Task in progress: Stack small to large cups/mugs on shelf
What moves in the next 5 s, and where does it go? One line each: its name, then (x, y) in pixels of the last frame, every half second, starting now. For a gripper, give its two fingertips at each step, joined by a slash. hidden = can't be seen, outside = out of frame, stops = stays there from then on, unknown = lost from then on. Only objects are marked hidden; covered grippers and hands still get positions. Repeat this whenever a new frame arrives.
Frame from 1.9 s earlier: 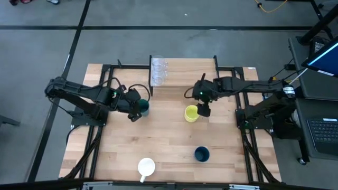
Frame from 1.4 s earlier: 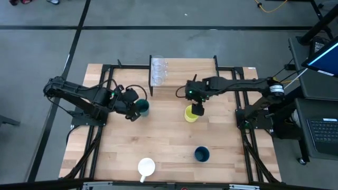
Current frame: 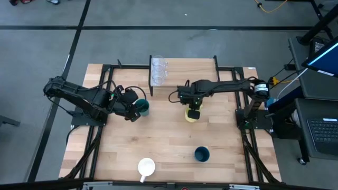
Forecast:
yellow mug: (192, 113) (188, 83) (184, 58) (180, 56) (180, 57) (180, 60) stops
robot's left gripper: (135, 99)/(138, 104) (135, 99)/(138, 104) (135, 99)/(138, 104) (135, 99)/(138, 104) (135, 99)/(138, 104) (135, 99)/(138, 104) (135, 99)/(138, 104) (135, 100)/(138, 104) (135, 103)/(138, 108) (134, 107)/(137, 112) (135, 106)/(138, 111)
robot's right gripper: (193, 108)/(193, 108) (187, 81)/(187, 80) (190, 52)/(190, 51) (185, 50)/(185, 50) (184, 53)/(185, 53) (183, 58)/(183, 58) (182, 60)/(185, 56) (186, 55)/(190, 49) (186, 87)/(188, 79) (164, 139)/(164, 130) (156, 165)/(155, 156)

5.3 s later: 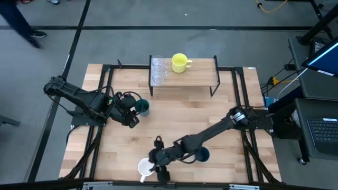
white mug: (146, 168) (146, 168) (146, 168) (149, 167) (156, 165) (180, 124) (182, 124) (183, 125) (182, 125) stops
robot's right gripper: (150, 171)/(149, 162) (148, 164)/(148, 155) (148, 162)/(148, 154) (149, 161)/(150, 155) (154, 155)/(154, 154) (171, 127)/(171, 127) (178, 115)/(178, 115) (175, 120)/(175, 119) (176, 121)/(176, 121) (176, 120)/(174, 117) (178, 118)/(174, 112)

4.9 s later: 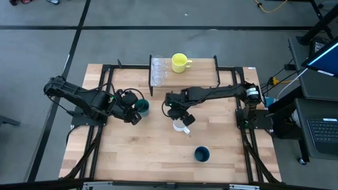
robot's right gripper: (177, 118)/(173, 113) (189, 118)/(187, 112) (186, 122)/(186, 114) (181, 132)/(180, 125) (178, 131)/(178, 124) (180, 132)/(180, 125) (185, 128)/(183, 122) (182, 132)/(180, 126) (182, 132)/(180, 126) (183, 128)/(183, 127) (184, 118)/(184, 118)

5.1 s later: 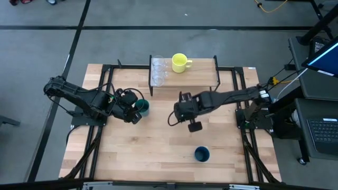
white mug: hidden (179, 84) (181, 76) stops
robot's right gripper: (184, 115)/(184, 114) (182, 90)/(182, 89) (181, 83)/(181, 83) (182, 84)/(182, 83) (182, 85)/(181, 81) (183, 78)/(183, 72) (185, 96)/(184, 91) (182, 91)/(181, 85) (186, 96)/(186, 90) (202, 124)/(202, 117) (207, 145)/(207, 139)

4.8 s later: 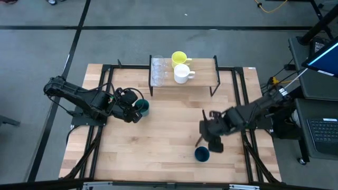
dark blue cup: (202, 154) (202, 154) (202, 154) (202, 153) (200, 136) (195, 101) (201, 66) (211, 37) (210, 38) (208, 46) (205, 56)
robot's right gripper: (208, 138)/(209, 131) (202, 150)/(202, 143) (202, 150)/(202, 143) (202, 149)/(202, 144) (199, 130)/(199, 130) (197, 94)/(197, 94) (205, 58)/(205, 58) (216, 30)/(216, 30) (213, 31)/(213, 30) (210, 43)/(210, 42) (206, 52)/(206, 52)

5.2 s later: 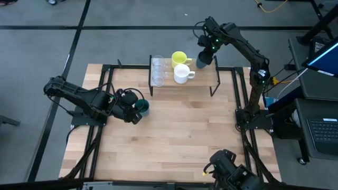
teal green cup: (142, 108) (142, 108) (142, 108) (142, 108) (142, 108) (142, 108) (142, 108) (144, 107) (150, 106) (158, 106) (163, 108)
robot's left gripper: (137, 102)/(141, 106) (137, 102)/(141, 106) (137, 102)/(141, 106) (137, 102)/(141, 106) (136, 103)/(140, 107) (126, 112)/(131, 115) (125, 108)/(130, 110) (134, 105)/(138, 107) (141, 105)/(145, 108) (148, 105)/(152, 109) (155, 104)/(158, 107)
robot's right gripper: (205, 55)/(205, 55) (206, 57)/(206, 57) (206, 57)/(207, 54) (206, 51)/(209, 46) (197, 70)/(198, 64) (198, 91)/(198, 84) (204, 94)/(204, 87) stops

